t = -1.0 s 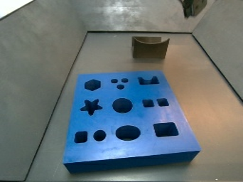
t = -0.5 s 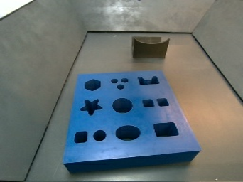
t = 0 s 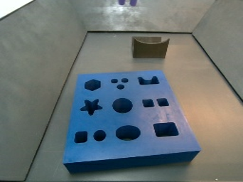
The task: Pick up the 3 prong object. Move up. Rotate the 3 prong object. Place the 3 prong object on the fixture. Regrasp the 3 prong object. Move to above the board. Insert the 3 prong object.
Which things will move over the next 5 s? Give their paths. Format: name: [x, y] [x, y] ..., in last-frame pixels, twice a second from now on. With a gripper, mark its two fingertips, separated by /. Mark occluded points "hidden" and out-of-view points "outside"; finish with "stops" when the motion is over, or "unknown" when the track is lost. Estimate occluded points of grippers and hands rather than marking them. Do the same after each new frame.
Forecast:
purple three-prong object: [128, 2] [125, 4] [122, 6] [121, 11] [125, 12] [134, 19] [134, 31] [135, 39] [127, 44] [118, 48] [121, 49]
gripper: outside outside outside outside outside [152, 2]/outside [145, 33]/[126, 29] [144, 41]/[127, 37] [137, 43]/[124, 37] [118, 51]/[109, 43] [122, 51]/[112, 45]

